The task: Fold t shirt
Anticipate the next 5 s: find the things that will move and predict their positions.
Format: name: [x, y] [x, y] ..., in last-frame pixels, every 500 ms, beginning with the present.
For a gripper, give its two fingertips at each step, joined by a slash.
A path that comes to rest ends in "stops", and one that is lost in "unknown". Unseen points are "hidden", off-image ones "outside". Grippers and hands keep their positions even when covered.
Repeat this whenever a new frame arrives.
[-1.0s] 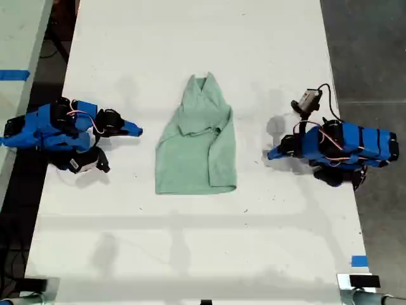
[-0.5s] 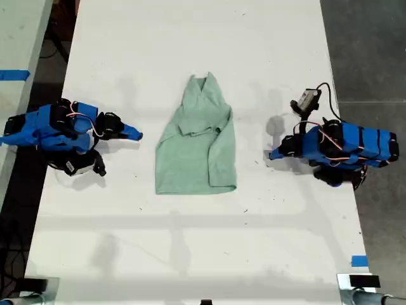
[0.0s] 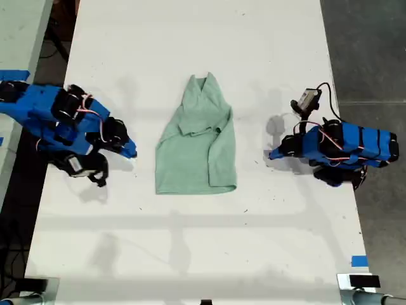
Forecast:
robot's left gripper: [137, 158]/[138, 158] [153, 162]/[164, 161] [159, 162]/[164, 162] [155, 158]/[155, 158] [179, 154]/[180, 154] [204, 153]/[207, 154] [195, 148]/[198, 149] [168, 130]/[168, 130] [137, 132]/[137, 132] [139, 147]/[141, 146] [139, 148]/[142, 146]

